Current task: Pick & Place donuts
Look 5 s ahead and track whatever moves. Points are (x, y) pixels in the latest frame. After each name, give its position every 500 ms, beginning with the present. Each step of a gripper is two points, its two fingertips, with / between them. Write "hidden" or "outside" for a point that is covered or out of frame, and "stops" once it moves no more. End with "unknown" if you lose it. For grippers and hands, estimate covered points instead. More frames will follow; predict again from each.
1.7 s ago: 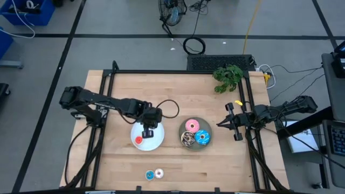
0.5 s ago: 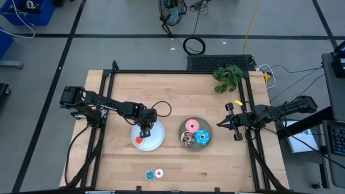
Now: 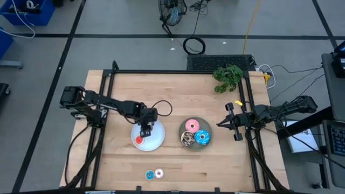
robot's left gripper: (149, 122)/(150, 128) (153, 121)/(154, 128) (159, 137)/(159, 137) (161, 148)/(161, 148) (159, 149)/(159, 149) (159, 148)/(159, 150) (165, 162)/(165, 162) (165, 170)/(164, 175) (166, 167)/(165, 177) (162, 164)/(161, 173) (160, 165)/(159, 174)

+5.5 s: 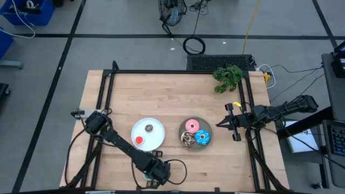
robot's left gripper: (160, 169)/(159, 173) (161, 171)/(161, 171) (158, 156)/(158, 156) (159, 142)/(159, 143) (157, 132)/(157, 132) (157, 133)/(157, 133) (156, 133)/(156, 133) (159, 133)/(159, 134) (158, 131)/(158, 136) (156, 127)/(157, 135) (155, 125)/(155, 135)

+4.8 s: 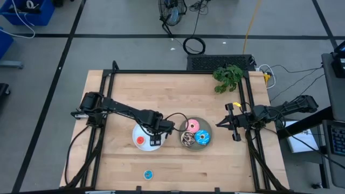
robot's right gripper: (216, 126)/(216, 126) (216, 125)/(216, 125) (216, 125)/(216, 125) (212, 127)/(212, 127) (183, 135)/(183, 135) (168, 142)/(168, 142) (165, 139)/(165, 139) (164, 144)/(164, 144) (161, 135)/(161, 135) stops

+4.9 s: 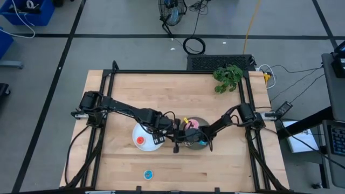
robot's left gripper: (157, 126)/(160, 134) (160, 126)/(162, 133) (158, 121)/(160, 129) (152, 123)/(154, 131) (149, 129)/(149, 137) (148, 130)/(149, 139) (150, 131)/(150, 140) (151, 129)/(151, 139) (141, 123)/(139, 133) (138, 119)/(137, 128) (139, 119)/(137, 128)
robot's right gripper: (162, 135)/(162, 135) (162, 135)/(162, 135) (163, 136)/(163, 136) (181, 142)/(181, 142) (201, 133)/(201, 133) (211, 131)/(211, 131) (214, 129)/(214, 129) stops

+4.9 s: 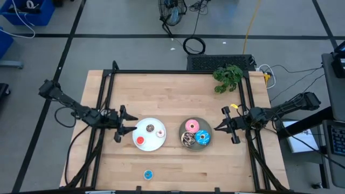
robot's left gripper: (139, 119)/(137, 127) (147, 129)/(146, 139) (157, 153)/(157, 163) (151, 167)/(151, 176) (149, 168)/(149, 177) (149, 167)/(148, 176) (148, 171)/(148, 176) (150, 168)/(150, 169) (151, 151)/(151, 151) (149, 145)/(149, 145) (152, 141)/(152, 141)

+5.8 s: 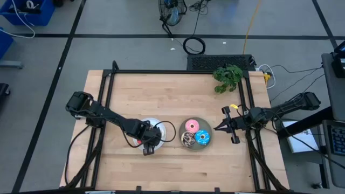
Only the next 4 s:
robot's left gripper: (153, 138)/(153, 143) (153, 134)/(154, 143) (144, 120)/(144, 123) (139, 119)/(139, 119) (132, 117)/(132, 117) (135, 120)/(135, 120) stops
robot's right gripper: (215, 129)/(215, 129) (215, 129)/(215, 129) (214, 128)/(214, 128) (213, 118)/(213, 118) (214, 118)/(214, 118) (213, 116)/(213, 116) (215, 116)/(215, 116) stops

